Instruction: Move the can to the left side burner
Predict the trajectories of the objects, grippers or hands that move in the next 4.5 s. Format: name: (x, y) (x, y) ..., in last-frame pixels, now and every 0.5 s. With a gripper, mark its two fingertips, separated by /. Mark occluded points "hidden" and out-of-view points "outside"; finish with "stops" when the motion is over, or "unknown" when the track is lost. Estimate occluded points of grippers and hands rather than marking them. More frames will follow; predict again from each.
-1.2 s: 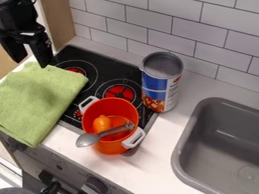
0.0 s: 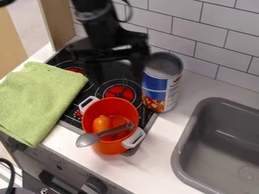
blue labeled can: (161, 82) (161, 82) (161, 82) (160, 81) (152, 77) (133, 69) (114, 62) (100, 56) (87, 50) (76, 46)
black robot gripper: (100, 83)/(136, 78) (134, 98)/(176, 91) (163, 108)/(196, 96) (164, 105)/(192, 92) (154, 101)/(180, 87) (135, 95)/(159, 80) (115, 87)/(139, 72) (99, 79)/(124, 64) (86, 70)/(110, 55) (74, 63)/(98, 48)

